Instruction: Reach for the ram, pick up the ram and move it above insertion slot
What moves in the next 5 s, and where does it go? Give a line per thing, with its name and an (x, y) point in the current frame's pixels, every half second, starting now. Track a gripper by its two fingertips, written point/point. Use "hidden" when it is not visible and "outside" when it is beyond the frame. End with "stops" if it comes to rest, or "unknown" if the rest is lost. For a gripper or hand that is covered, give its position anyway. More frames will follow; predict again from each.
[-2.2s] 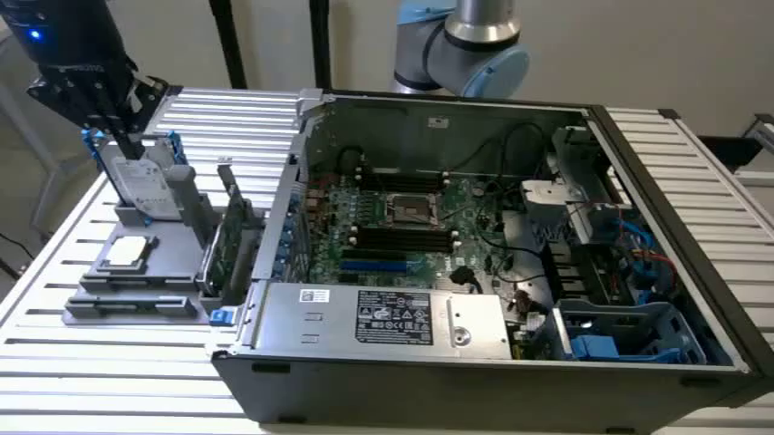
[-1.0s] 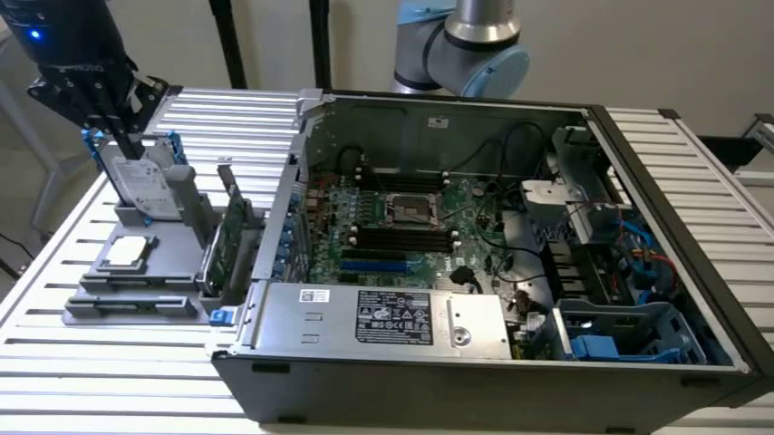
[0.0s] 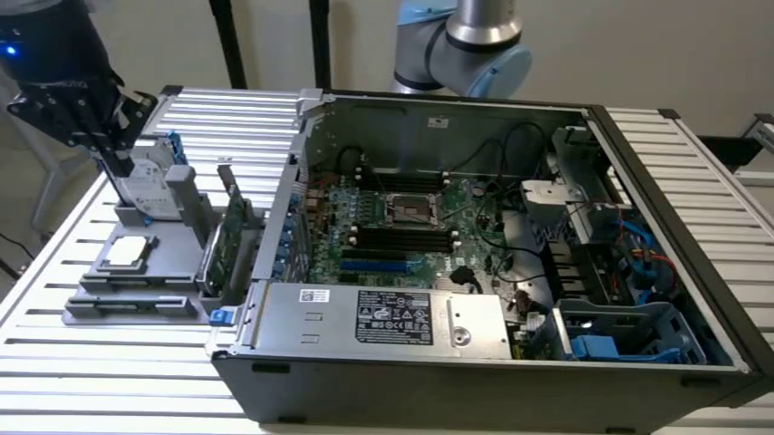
gripper: (130, 171)/(129, 171) (122, 185)/(121, 185) (111, 199)/(111, 199) (99, 209)/(98, 209) (88, 212)/(87, 212) stops

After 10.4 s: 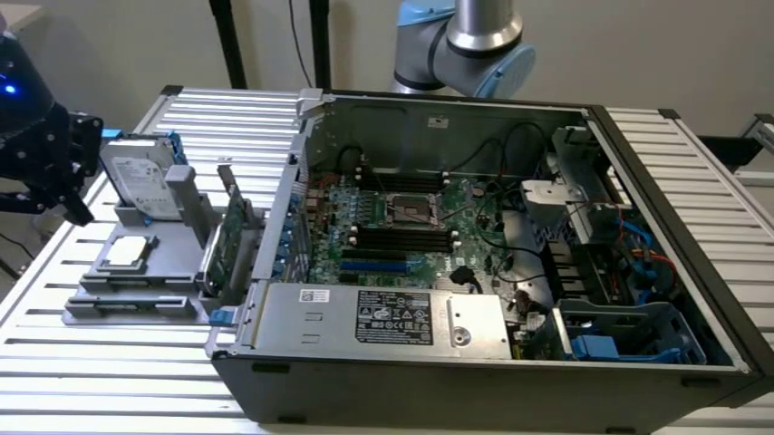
gripper: (88, 222)/(87, 222) (89, 223)/(88, 223) (90, 224)/(89, 224) (91, 225)/(91, 226) (92, 226)/(92, 226) (92, 226)/(92, 226) (94, 222)/(90, 230) (98, 216)/(86, 240) (100, 219)/(86, 249) (102, 225)/(88, 255) (105, 231)/(91, 261)

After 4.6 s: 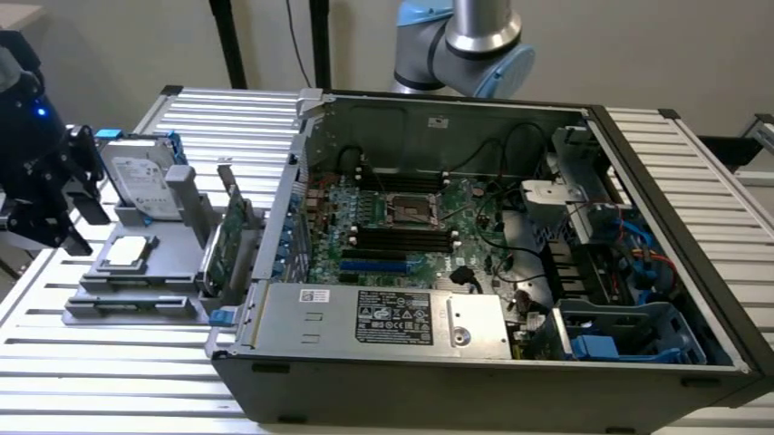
gripper: (103, 227)/(88, 256) (106, 232)/(91, 262) (109, 238)/(95, 268) (111, 245)/(98, 275) (114, 252)/(100, 282) (116, 259)/(103, 288) (119, 265)/(106, 294) (122, 270)/(110, 300) (126, 275)/(114, 304) (129, 280)/(118, 309) (132, 285)/(121, 314)

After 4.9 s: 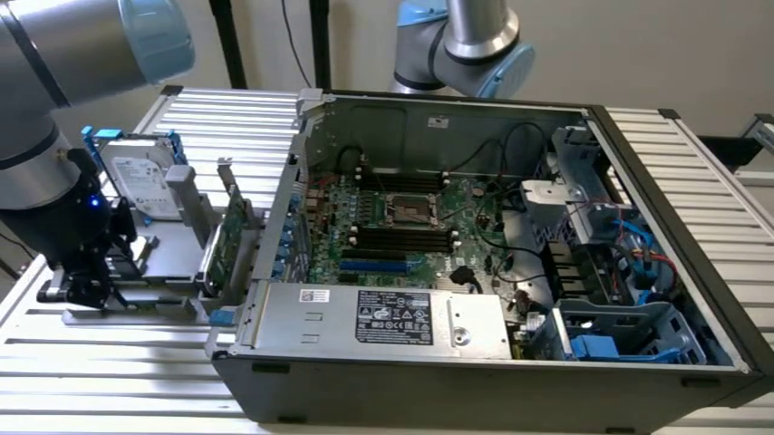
green RAM stick: (128, 306) (128, 306) (128, 306) (128, 306) (128, 306) (128, 306) (128, 306) (128, 304) (126, 301) (123, 295) (119, 286)
gripper: (132, 284)/(120, 313) (134, 289)/(123, 318) (138, 293)/(128, 322) (140, 295)/(130, 324) (140, 298)/(131, 323) (137, 307)/(134, 314) (136, 309)/(135, 312) (136, 309)/(135, 311) (134, 306)/(133, 308) (129, 298)/(128, 301) (123, 287)/(122, 290)

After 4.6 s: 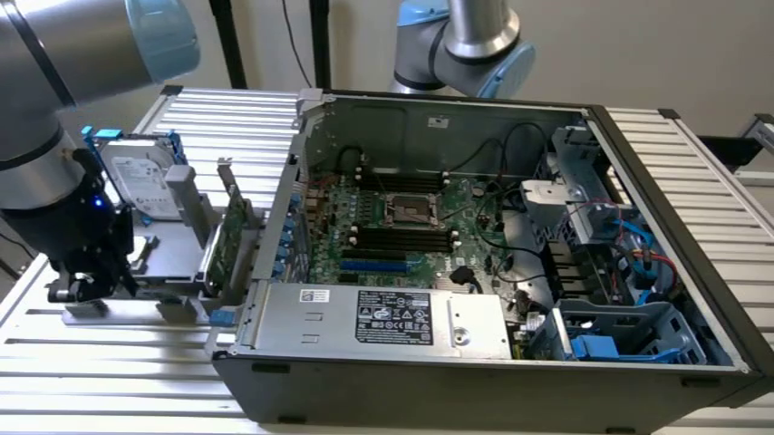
green RAM stick: (122, 294) (118, 285) (115, 273) (111, 259) (106, 247) (101, 232) (99, 217) (103, 204) (120, 195) (142, 191) (161, 188)
gripper: (128, 296)/(127, 299) (122, 285)/(121, 288) (120, 273)/(119, 276) (121, 260)/(120, 263) (121, 246)/(120, 248) (121, 230)/(119, 233) (124, 214)/(123, 217) (132, 198)/(131, 201) (151, 191)/(150, 194) (173, 188)/(172, 191) (194, 185)/(193, 187)

